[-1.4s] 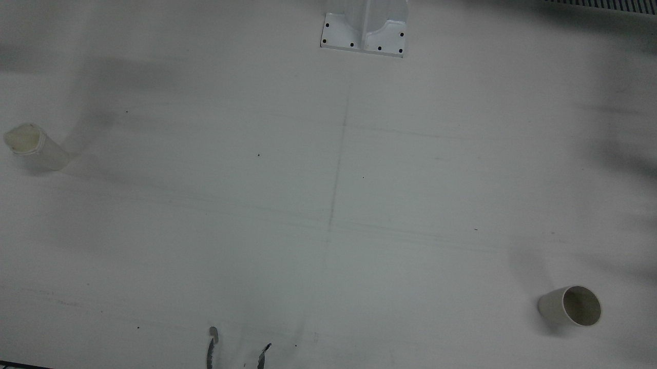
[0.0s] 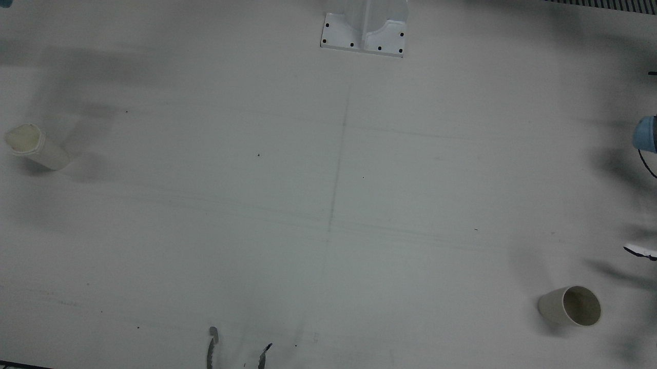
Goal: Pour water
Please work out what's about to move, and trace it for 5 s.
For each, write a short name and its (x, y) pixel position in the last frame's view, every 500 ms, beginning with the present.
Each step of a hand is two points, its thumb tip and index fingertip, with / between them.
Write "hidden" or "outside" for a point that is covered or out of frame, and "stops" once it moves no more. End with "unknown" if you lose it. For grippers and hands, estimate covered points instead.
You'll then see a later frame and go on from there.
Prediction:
white stacked paper cup: (37, 147) (37, 147) (37, 147) (37, 147) (37, 147) (37, 147) (37, 147) (37, 147) (38, 147) (45, 148) (51, 149)
beige cylindrical cup: (570, 307) (568, 308) (567, 309) (566, 309) (569, 304) (573, 299) (577, 293) (579, 287) (583, 284) (588, 281) (594, 279)
left robot hand: outside outside outside outside outside outside outside outside (35, 103)/(3, 161) (44, 114)/(25, 166) (53, 125)/(47, 172)
right robot hand: (624, 246)/(656, 314) (597, 254)/(622, 319) (570, 261)/(587, 325) (543, 269)/(553, 331) (545, 271)/(557, 324) (549, 272)/(565, 316) (552, 273)/(573, 308) (553, 267)/(574, 302) (556, 264)/(578, 300) (562, 262)/(584, 297) (567, 260)/(590, 294)

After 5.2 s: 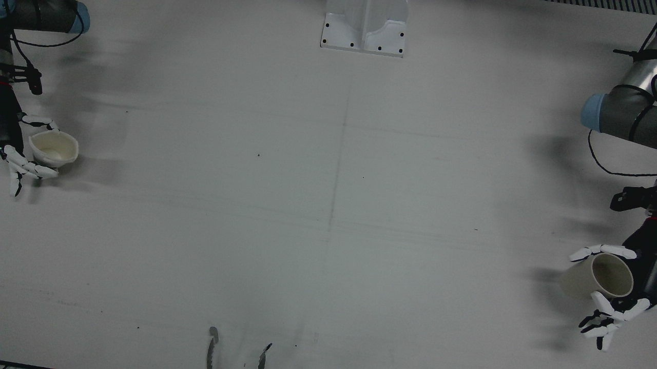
white stacked paper cup: (54, 150) hidden hidden hidden hidden (102, 108) (182, 125) (201, 137) (105, 138) hidden hidden
beige cylindrical cup: (596, 278) (533, 261) (470, 245) (416, 223) (367, 198) (327, 175) (316, 160) (321, 154) (357, 165) (438, 192) (519, 220)
left robot hand: (57, 130)/(57, 174) outside outside outside outside (102, 99)/(127, 158) (176, 116)/(194, 175) (193, 128)/(203, 187) (106, 129)/(102, 193) outside outside
right robot hand: (570, 259)/(593, 293) (508, 242)/(525, 276) (447, 224)/(457, 260) (395, 201)/(398, 236) (349, 175)/(346, 208) (313, 152)/(303, 183) (308, 134)/(290, 166) (314, 128)/(295, 160) (341, 141)/(333, 172) (417, 169)/(420, 200) (496, 198)/(508, 230)

